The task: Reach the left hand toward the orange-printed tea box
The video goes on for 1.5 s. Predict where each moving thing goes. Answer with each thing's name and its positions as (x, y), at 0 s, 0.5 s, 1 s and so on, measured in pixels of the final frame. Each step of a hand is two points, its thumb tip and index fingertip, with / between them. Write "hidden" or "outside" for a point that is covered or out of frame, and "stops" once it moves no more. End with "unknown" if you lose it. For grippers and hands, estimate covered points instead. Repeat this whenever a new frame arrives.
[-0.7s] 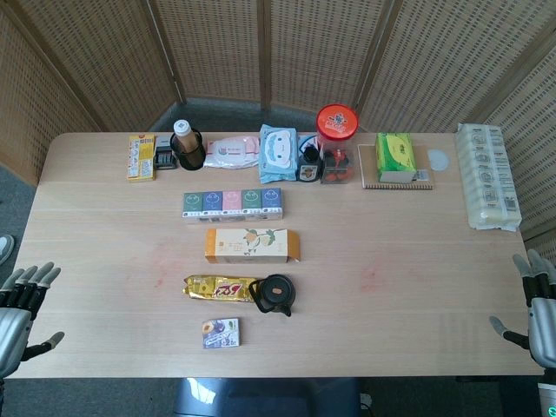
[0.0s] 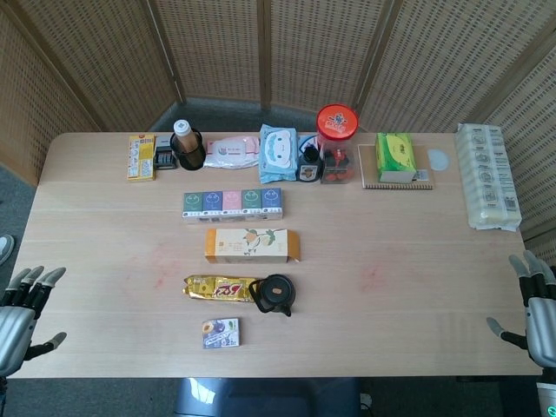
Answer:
left robot hand: (65, 334)/(64, 268) (81, 280)/(91, 242) (146, 260)/(164, 233) (183, 258)/(202, 224)

